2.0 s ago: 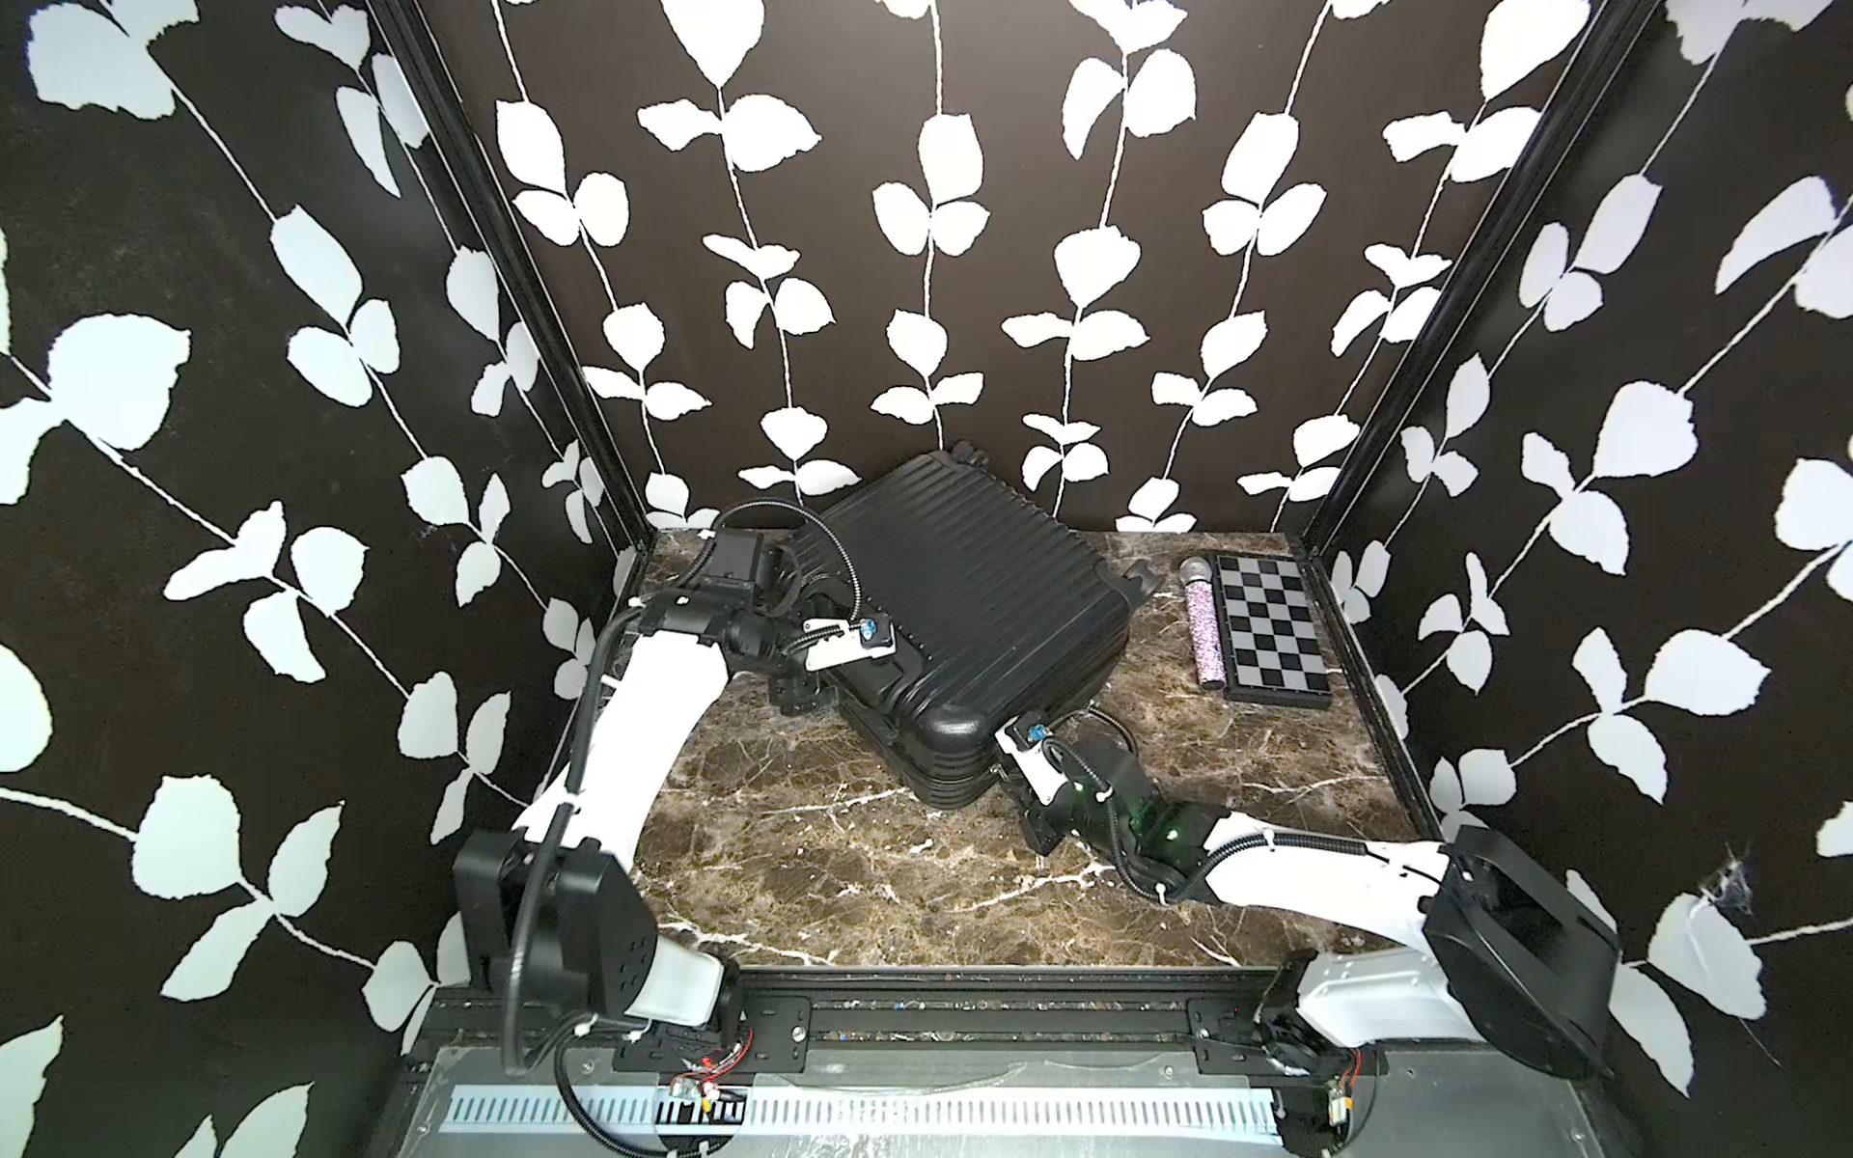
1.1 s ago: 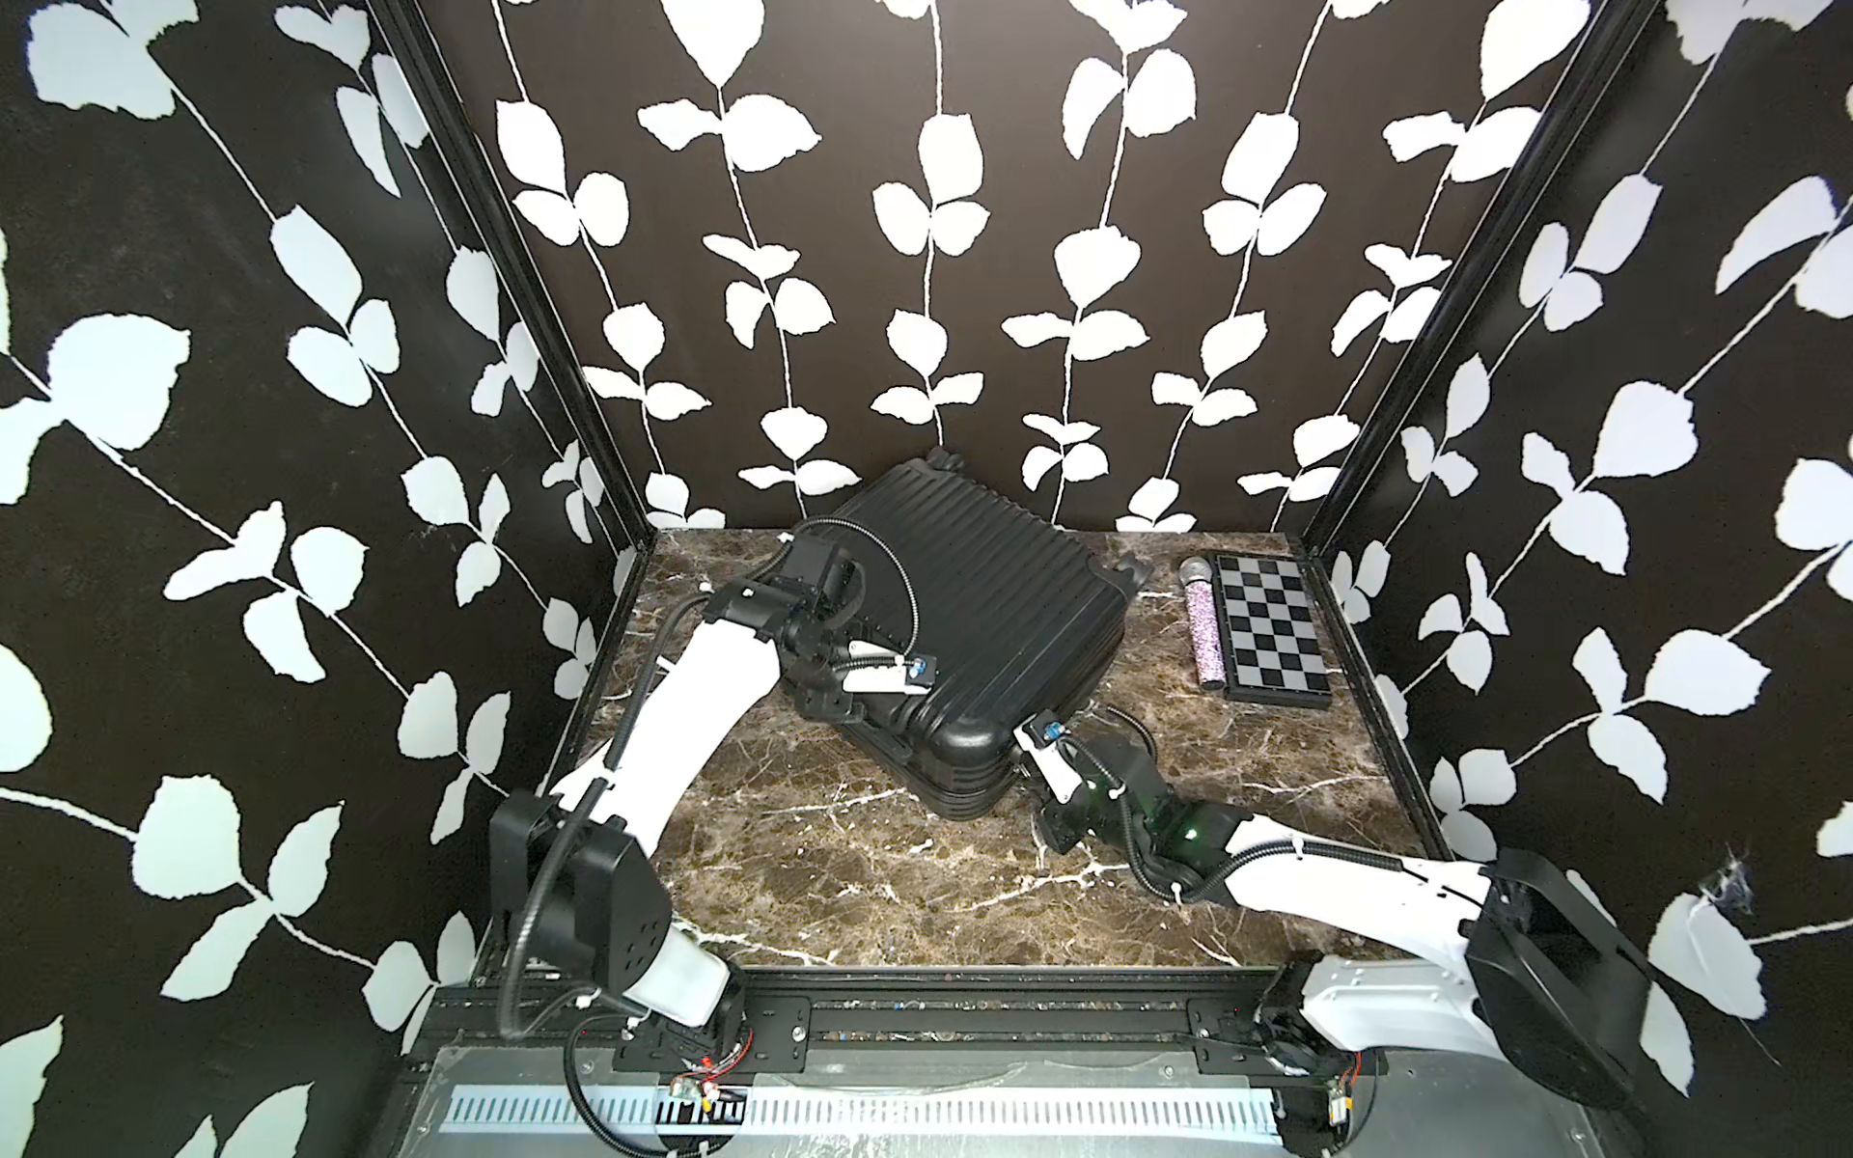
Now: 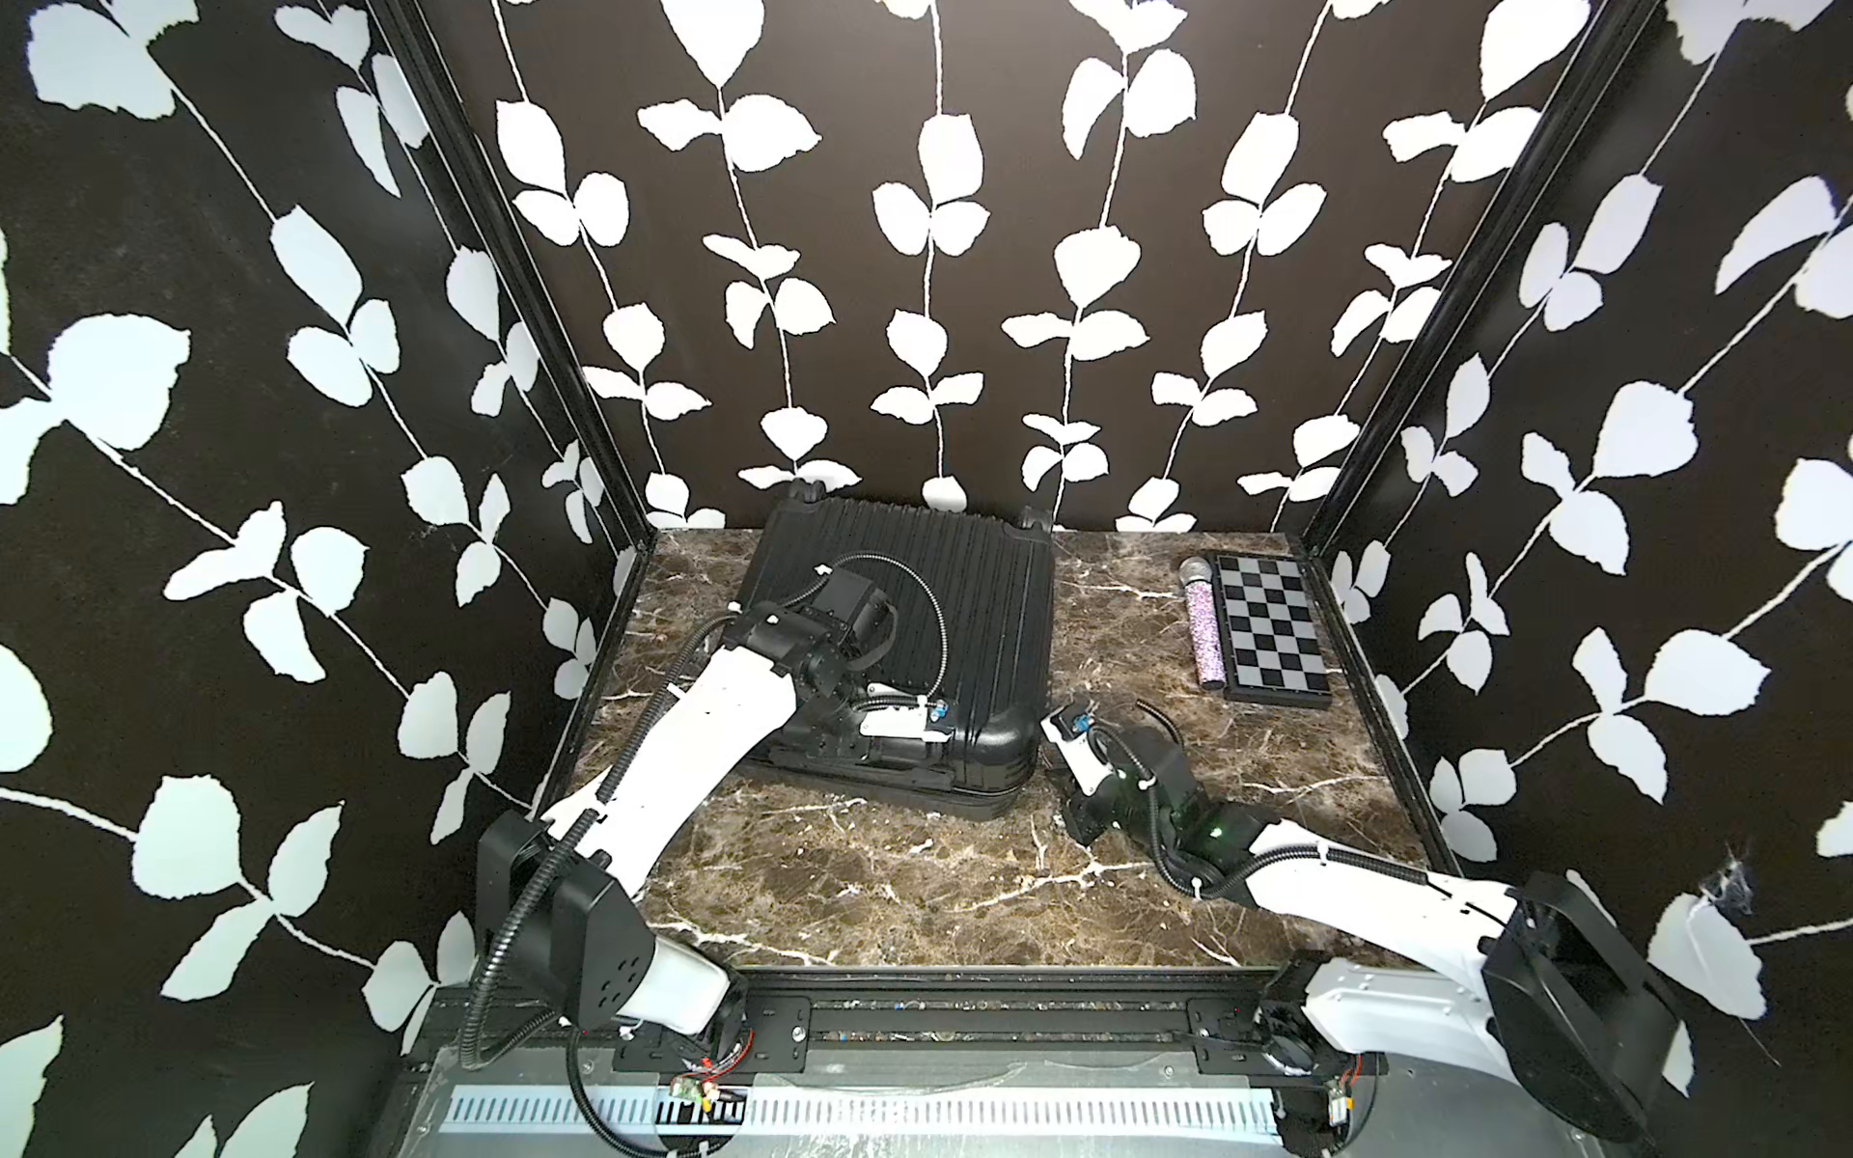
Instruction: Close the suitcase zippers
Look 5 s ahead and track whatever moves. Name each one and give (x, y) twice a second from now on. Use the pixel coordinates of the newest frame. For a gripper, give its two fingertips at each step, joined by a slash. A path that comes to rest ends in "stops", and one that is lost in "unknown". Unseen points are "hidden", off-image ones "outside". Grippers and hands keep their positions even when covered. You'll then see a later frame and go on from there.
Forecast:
left gripper: (874, 744)/(869, 761) (877, 735)/(871, 753) (882, 730)/(879, 748) (886, 725)/(883, 742) (891, 721)/(888, 739) (918, 713)/(919, 730) (956, 699)/(964, 715) (1005, 676)/(1017, 690) (1026, 641)/(1038, 653) (1042, 614)/(1054, 625) (1042, 602)/(1054, 614)
right gripper: (1039, 770)/(1048, 764) (1028, 776)/(1037, 770) (1023, 778)/(1032, 773) (1020, 779)/(1028, 773) (1014, 779)/(1023, 773) (1007, 767)/(1016, 761) (1004, 755)/(1013, 749) (990, 756)/(999, 750) (964, 771)/(972, 765) (929, 796)/(938, 790) (921, 793)/(929, 787)

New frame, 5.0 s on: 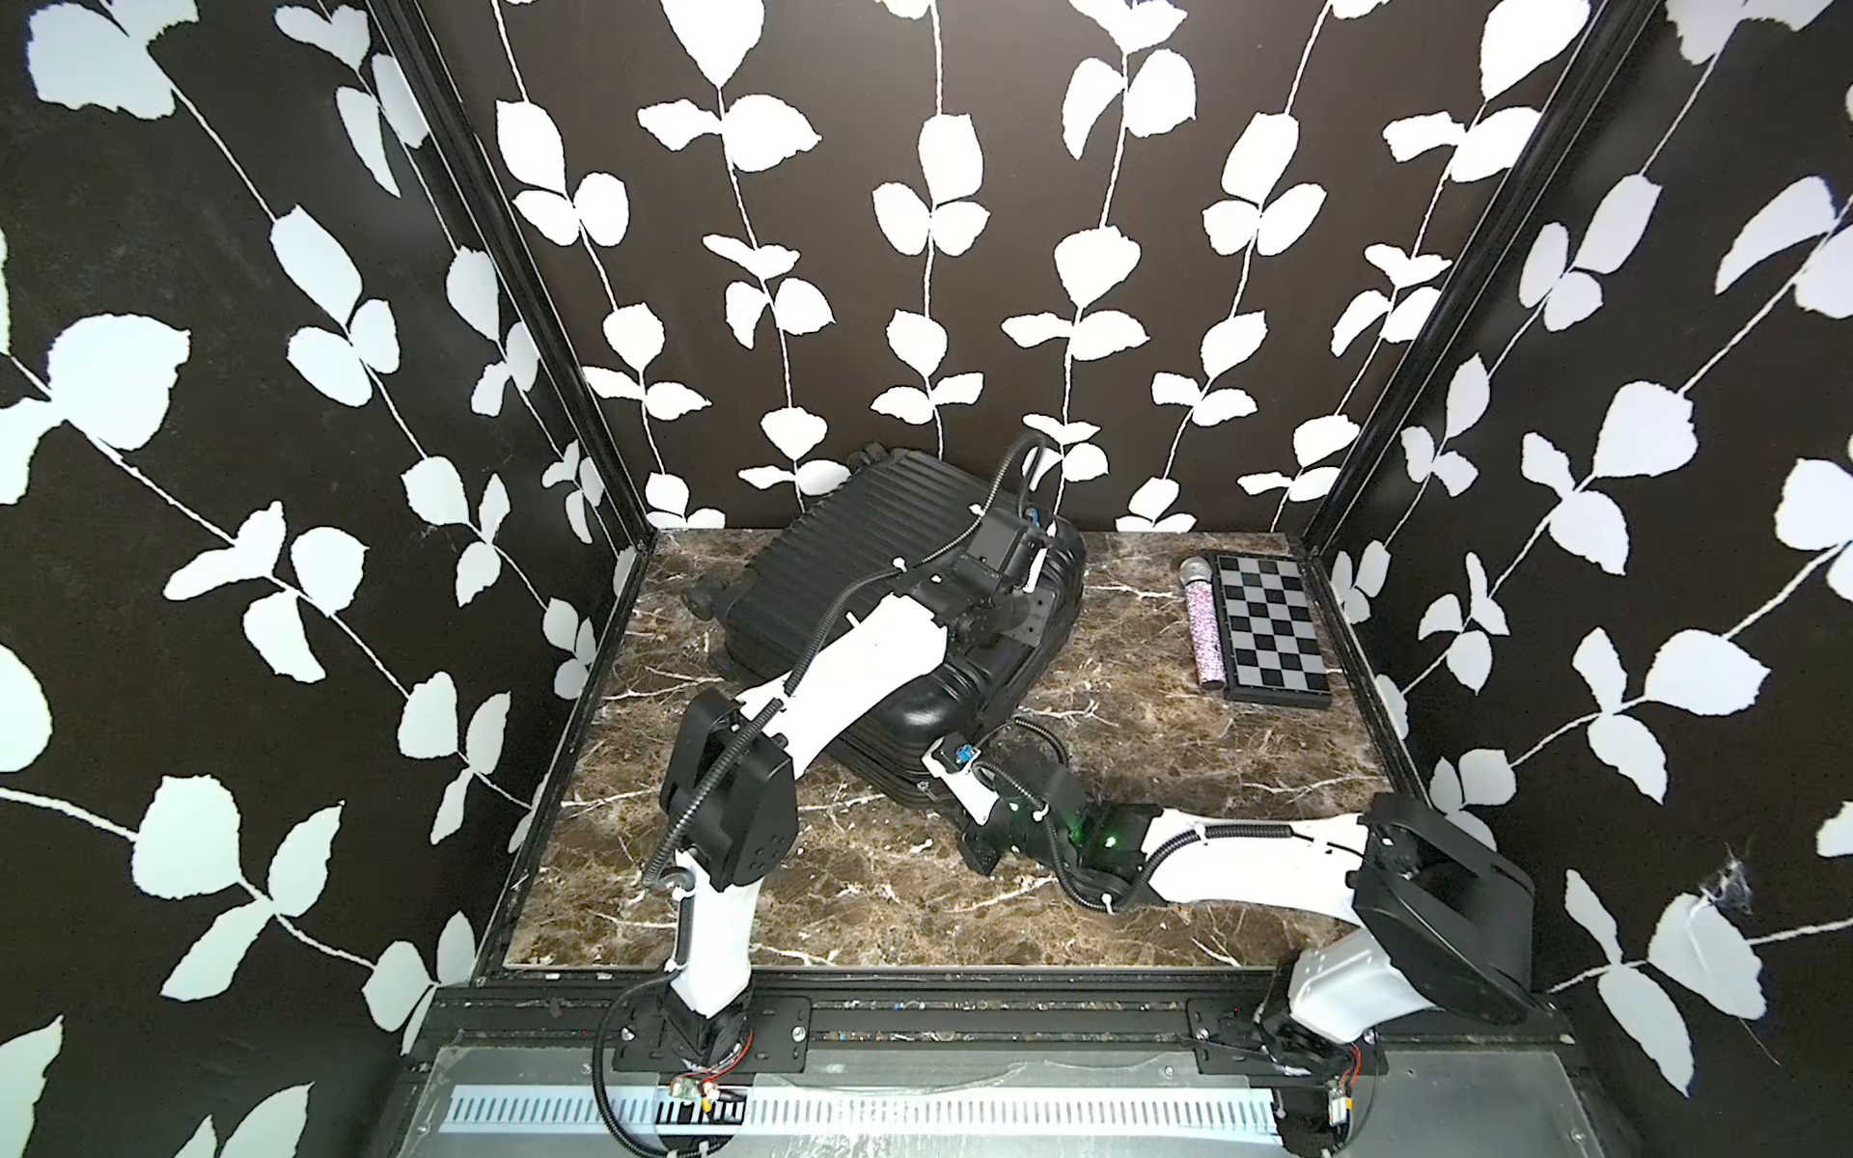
black hard-shell suitcase: (900, 625) (900, 625) (900, 625) (906, 624) (920, 619) (938, 611) (947, 611) stops
left gripper: (1042, 602)/(1054, 614) (958, 533)/(964, 562) (805, 533)/(807, 571) (792, 566)/(795, 601) (809, 599)/(811, 635) (840, 637)/(840, 675) (859, 661)/(861, 698) (915, 696)/(926, 716) (989, 705)/(995, 722) (1034, 694)/(1039, 712) (1004, 678)/(1010, 698)
right gripper: (921, 793)/(929, 787) (926, 790)/(935, 785) (941, 792)/(949, 786) (959, 786)/(967, 780) (1000, 770)/(1009, 764) (1058, 741)/(1066, 735) (1077, 732)/(1086, 727) stops

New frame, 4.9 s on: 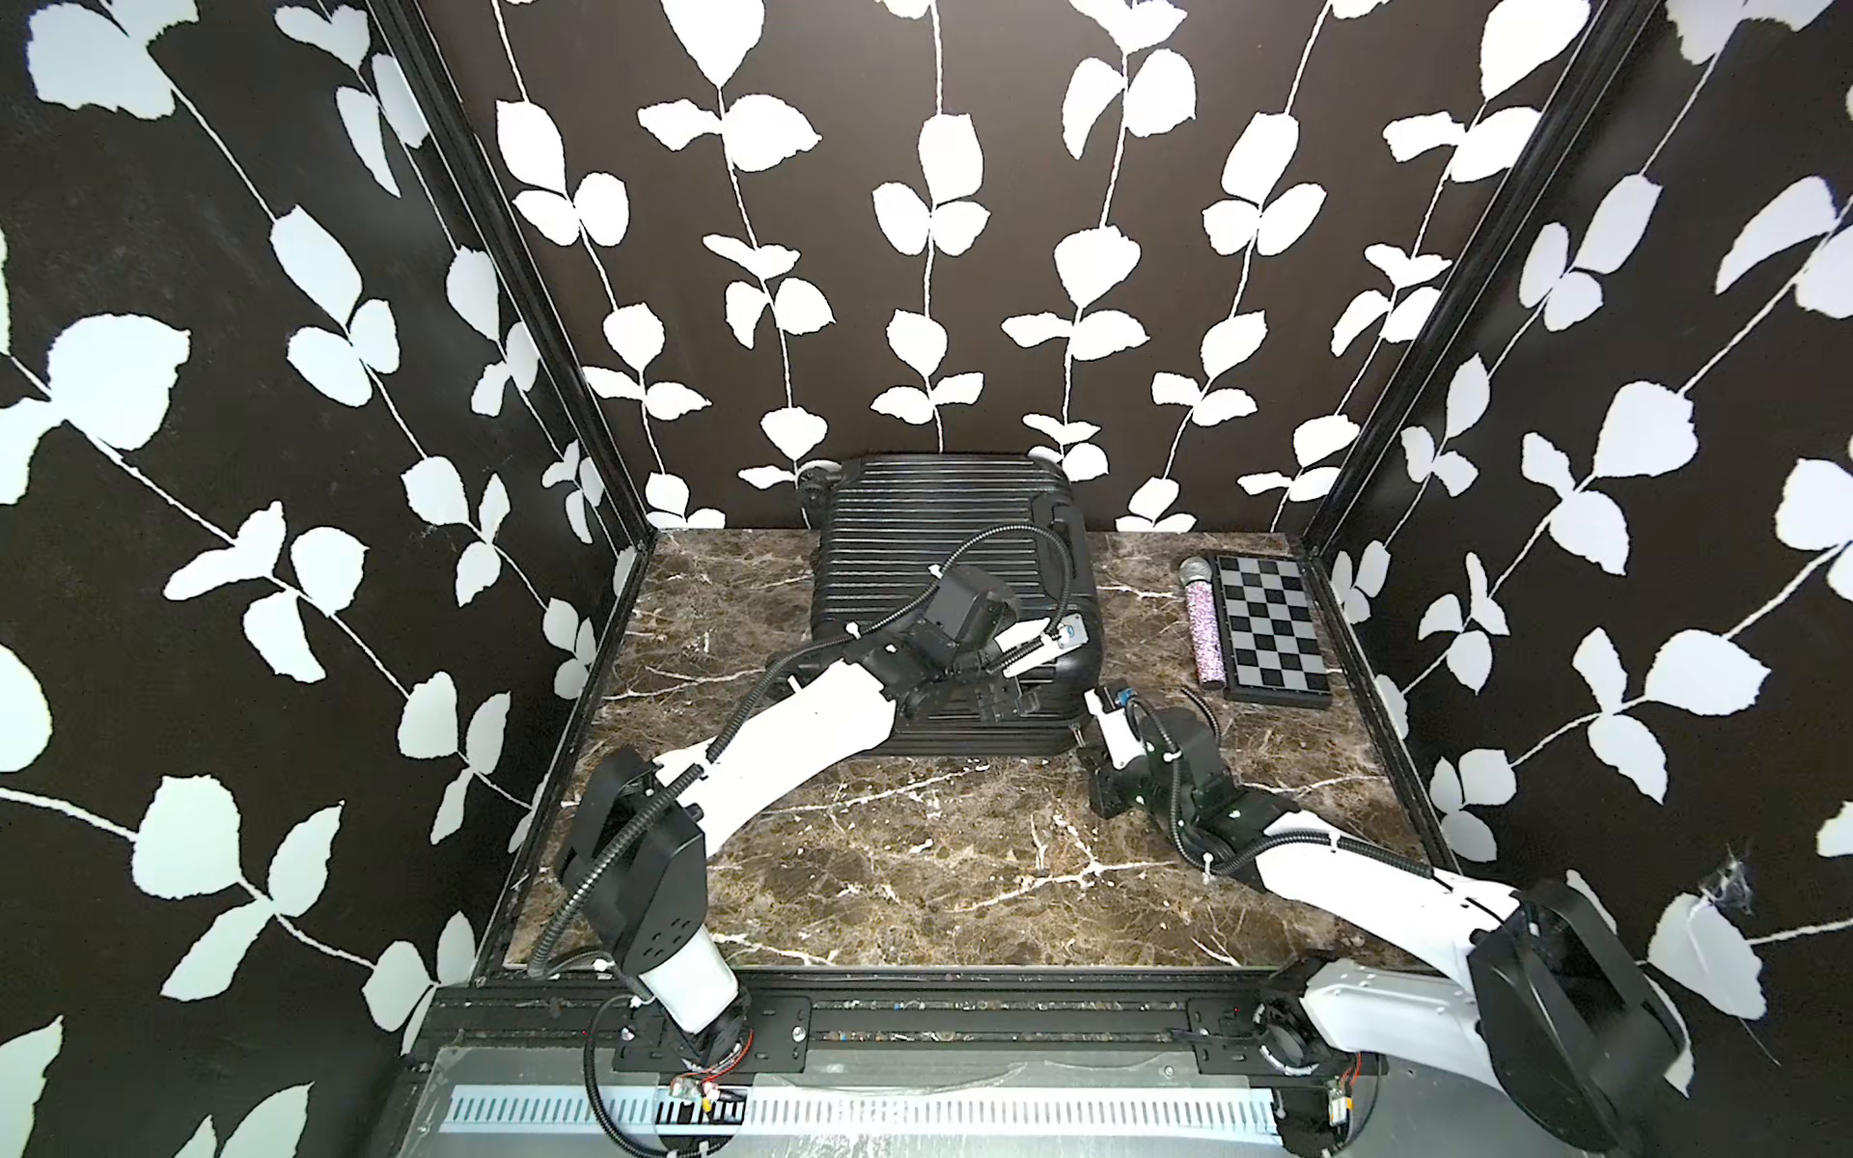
left gripper: (1034, 689)/(1039, 709) (882, 634)/(890, 654) (789, 659)/(797, 677) (792, 678)/(798, 698) (801, 686)/(805, 705) (806, 693)/(809, 710) (808, 711)/(813, 728) (829, 731)/(836, 750) (862, 742)/(870, 762) (888, 744)/(898, 763) (898, 749)/(909, 766)
right gripper: (1071, 732)/(1080, 727) (1066, 732)/(1075, 727) (1068, 732)/(1077, 727) (1068, 732)/(1077, 727) (1069, 734)/(1078, 728) (1071, 735)/(1080, 729) (1075, 735)/(1084, 730) (1065, 735)/(1074, 730) (1034, 742)/(1043, 736) (993, 758)/(1002, 752) (960, 772)/(969, 766)

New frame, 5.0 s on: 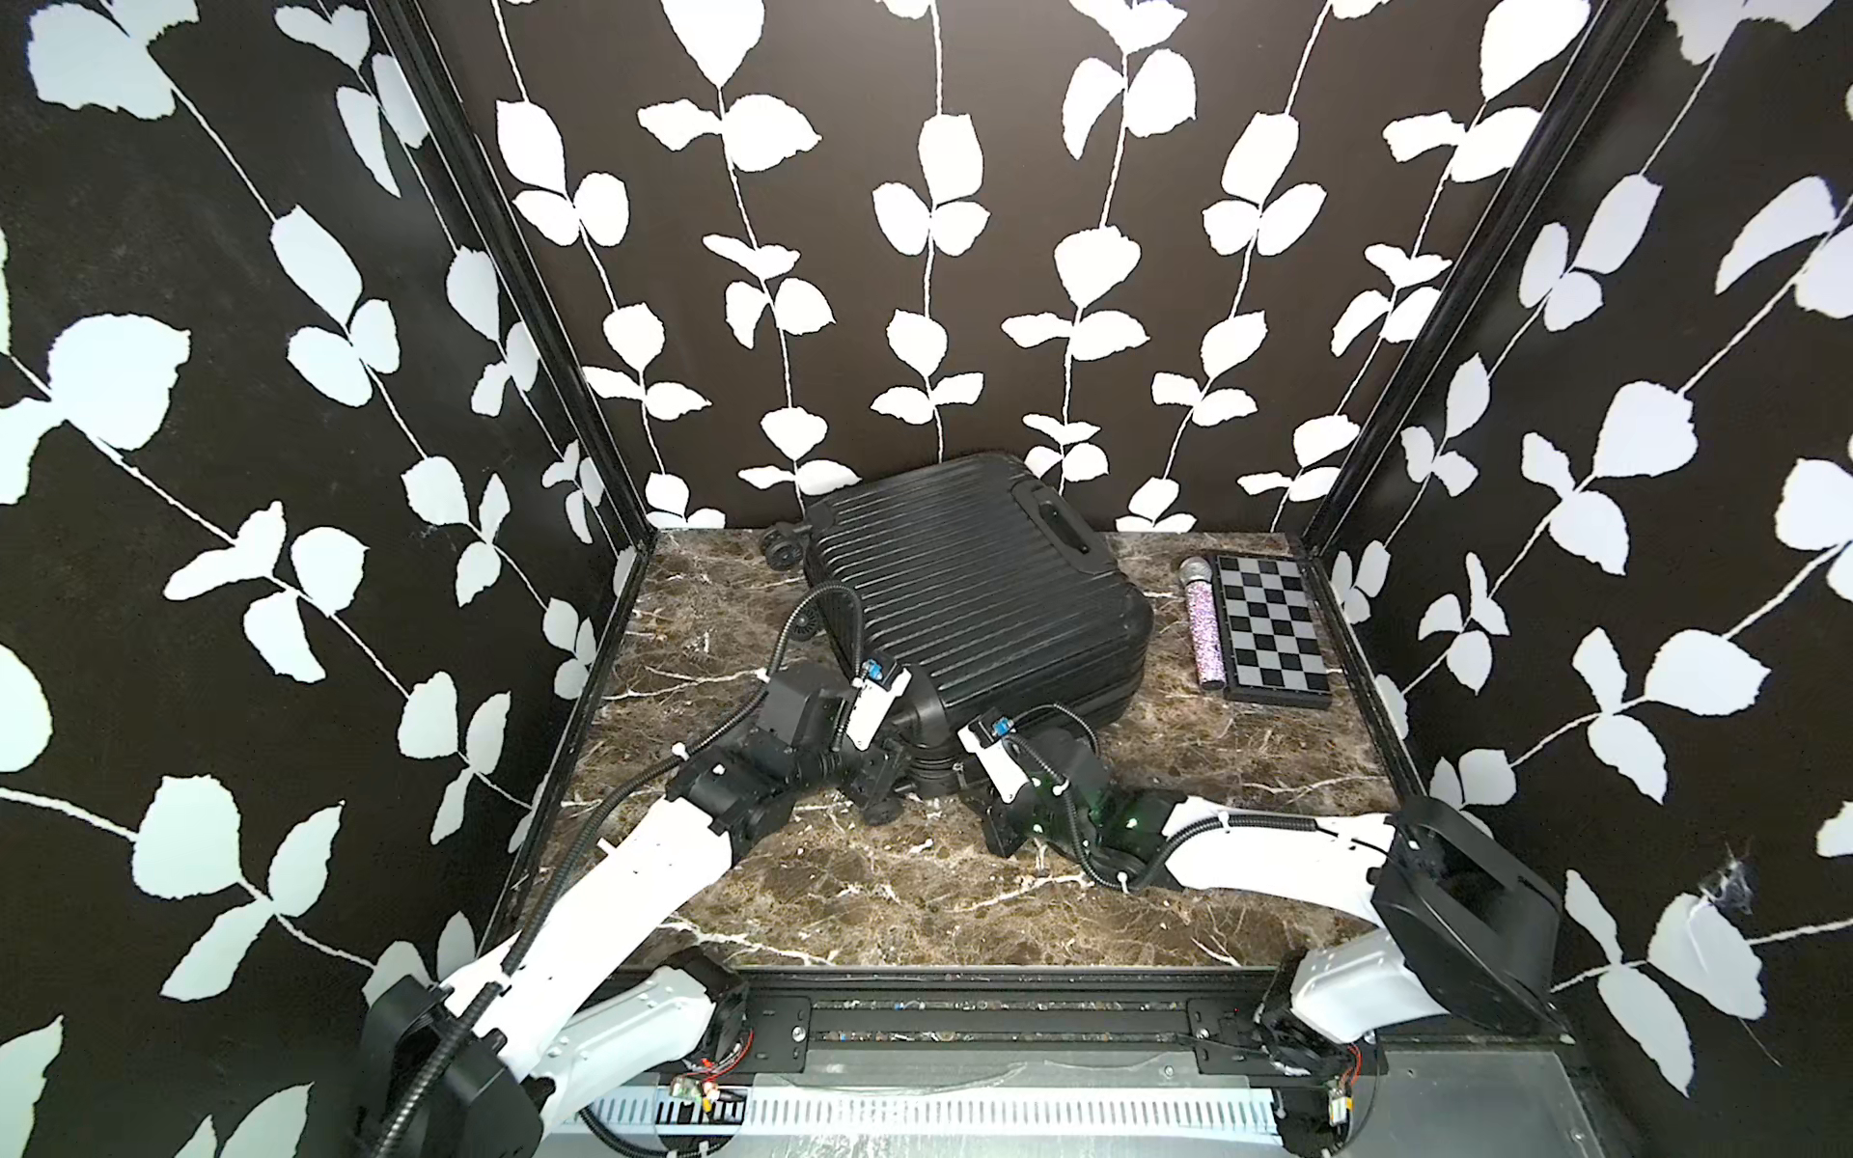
black hard-shell suitcase: (970, 620) (962, 616) (958, 614) (952, 613) (939, 611) stops
left gripper: (898, 750)/(909, 767) (909, 754)/(921, 769) (915, 755)/(926, 769) (916, 753)/(928, 767) (922, 752)/(933, 766) (924, 750)/(935, 764) (924, 750)/(935, 764) (930, 754)/(942, 769) (923, 758)/(937, 773) (836, 720)/(854, 727) (763, 700)/(783, 703)
right gripper: (958, 773)/(967, 767) (943, 779)/(951, 773) (933, 781)/(941, 775) (925, 779)/(934, 773) (920, 779)/(929, 773) (918, 779)/(926, 773) (916, 779)/(924, 773) (921, 783)/(932, 777) (943, 792)/(957, 786) (1066, 751)/(1082, 746) (1182, 718)/(1199, 716)

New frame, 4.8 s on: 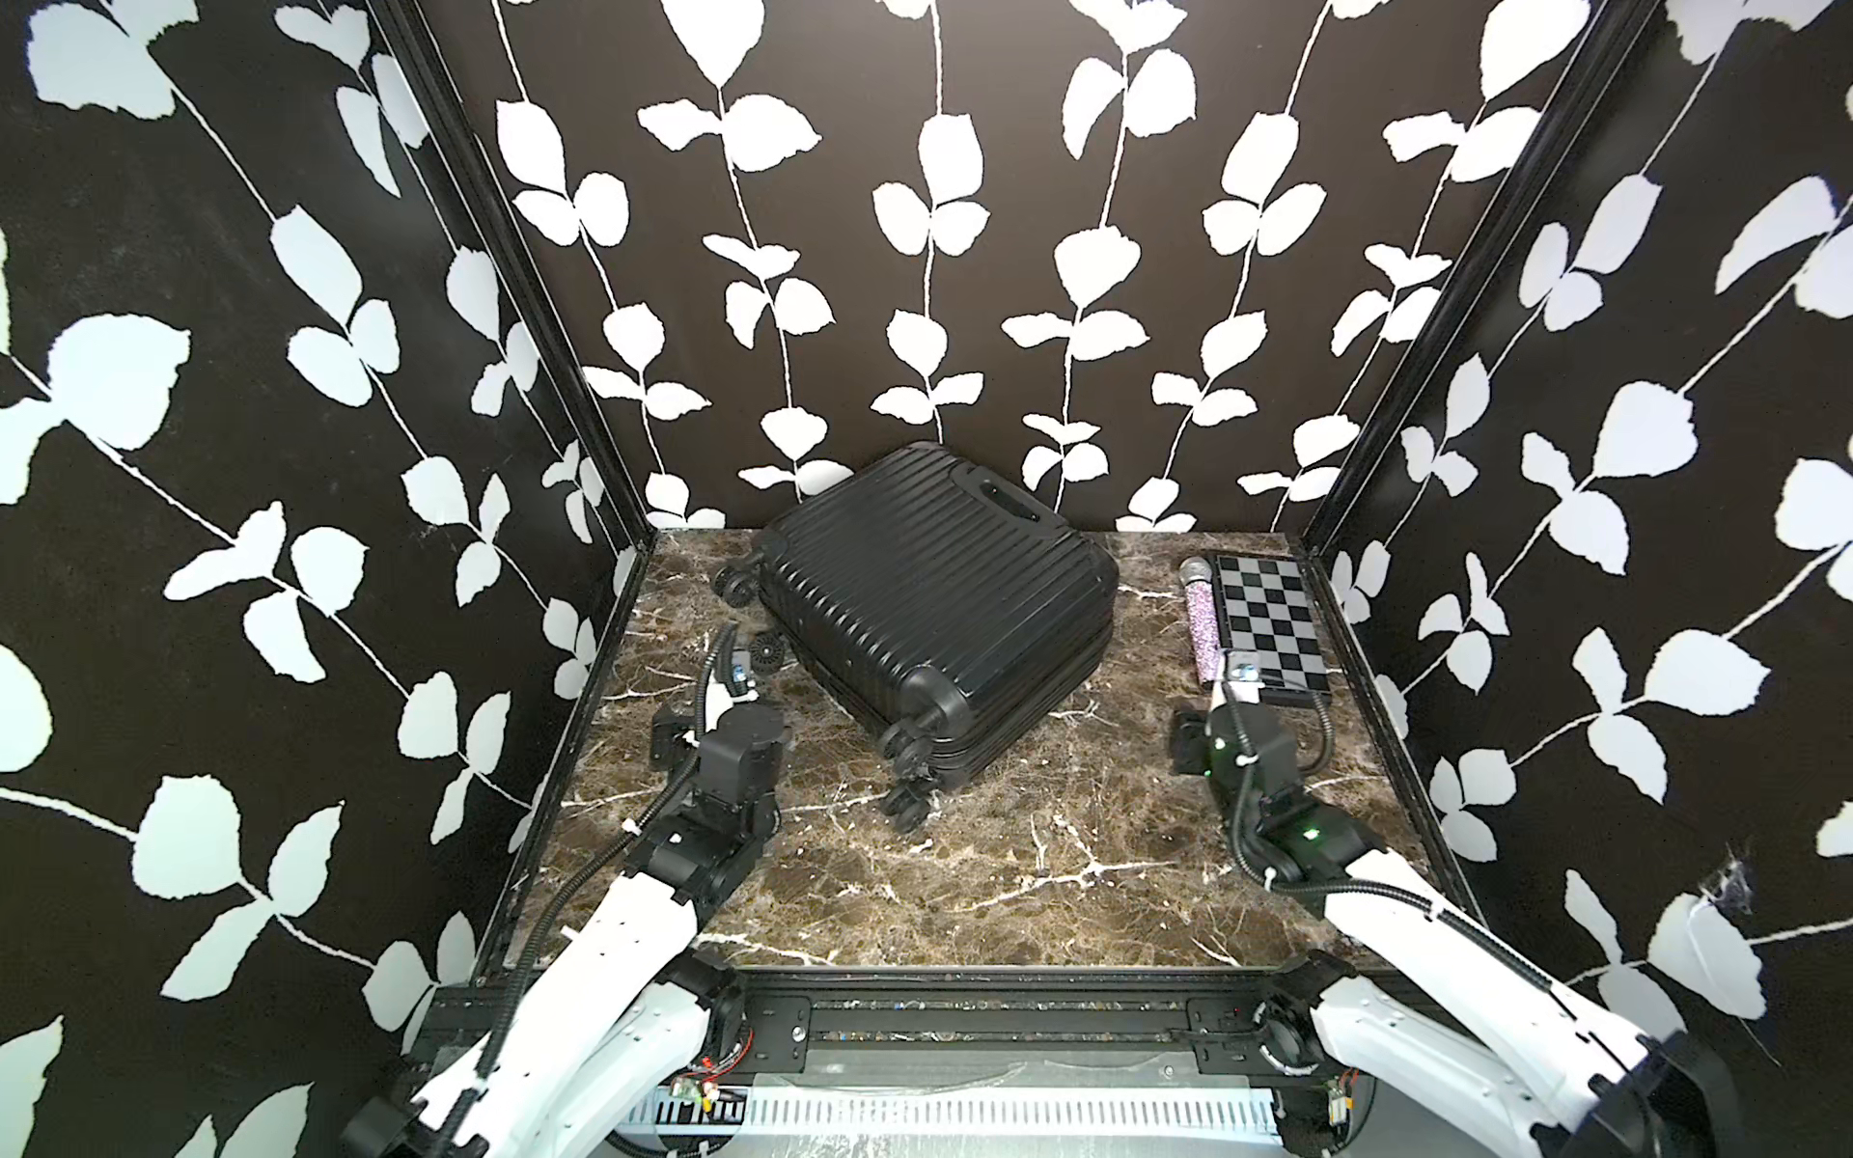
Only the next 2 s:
left gripper: (759, 695)/(779, 698) (771, 711)/(792, 714) stops
right gripper: (1173, 718)/(1190, 715) (1200, 720)/(1217, 717) (1219, 719)/(1236, 717) (1203, 711)/(1221, 708) (1190, 703)/(1207, 701)

